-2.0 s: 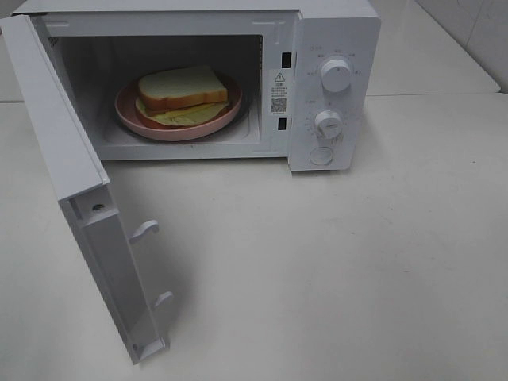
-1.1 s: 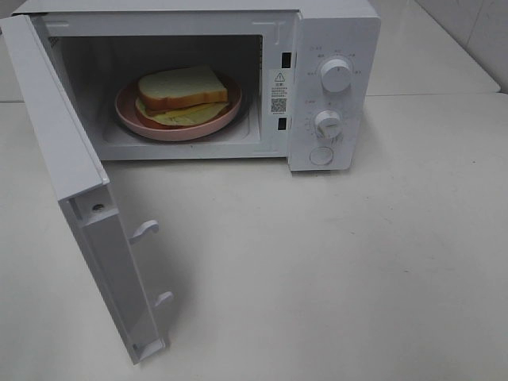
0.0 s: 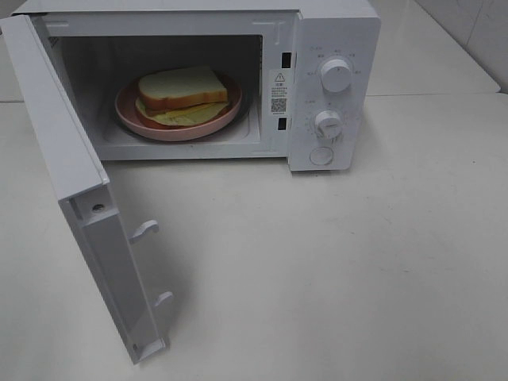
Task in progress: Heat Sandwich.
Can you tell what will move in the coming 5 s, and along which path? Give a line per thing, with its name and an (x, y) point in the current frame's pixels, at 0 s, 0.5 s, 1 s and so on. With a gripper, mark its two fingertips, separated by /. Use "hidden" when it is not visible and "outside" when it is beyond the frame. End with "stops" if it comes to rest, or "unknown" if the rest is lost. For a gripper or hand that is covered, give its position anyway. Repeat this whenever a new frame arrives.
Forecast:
white microwave door: (79, 179) (79, 179) (79, 179) (79, 179) (79, 179) (79, 179) (79, 179) (79, 179) (79, 179) (87, 177) (112, 166)
left gripper: outside outside outside outside outside outside outside outside outside (44, 139)/(48, 147) (57, 120)/(63, 128)

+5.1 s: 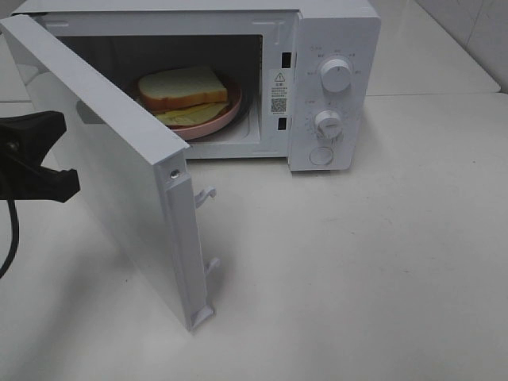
white microwave door: (116, 164) (144, 141) (150, 127) (156, 114) (161, 101) (161, 98) stops
left gripper: (59, 116)/(64, 124) (106, 106)/(111, 113) (146, 92)/(152, 98) (186, 79)/(193, 84) (226, 65)/(233, 69) (224, 64)/(231, 68) (221, 63)/(228, 67) (230, 86)/(237, 90) (269, 175)/(276, 178) (244, 228)/(250, 224) (136, 213)/(143, 205)

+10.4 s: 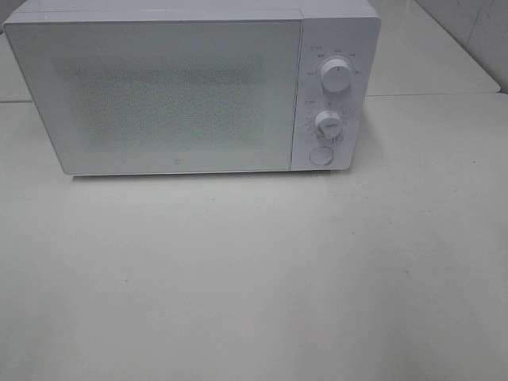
left gripper: outside outside outside (491, 114)/(498, 103) (455, 126)/(462, 117) (414, 132)/(423, 126) (372, 129)/(386, 127) (334, 127)/(354, 127) (328, 126)/(350, 126) (323, 126)/(347, 126) (318, 125)/(343, 125)

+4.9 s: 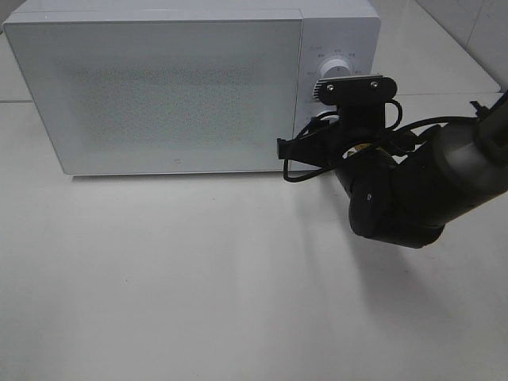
left gripper: (317, 125)/(344, 125) (319, 125)/(340, 125) (321, 123)/(338, 129) (323, 119)/(335, 133) (328, 117)/(331, 135) (331, 116)/(328, 135) (331, 116)/(328, 135) (332, 116)/(327, 135) (336, 106)/(327, 146) (341, 95)/(330, 159) (340, 101)/(337, 166)

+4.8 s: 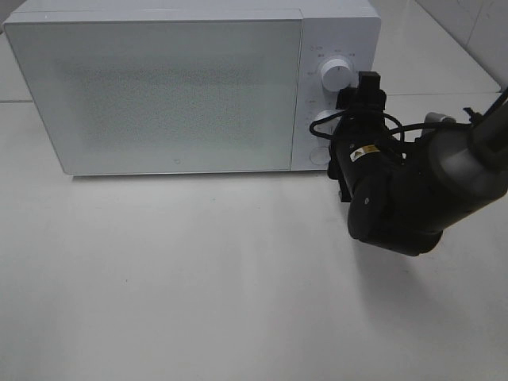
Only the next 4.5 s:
left gripper: (343, 94)/(333, 161) (337, 112)/(344, 173) (327, 135)/(347, 182) (302, 192)/(312, 192) (312, 246)/(313, 235) (389, 280)/(384, 264) (472, 278)/(468, 261) outside outside outside

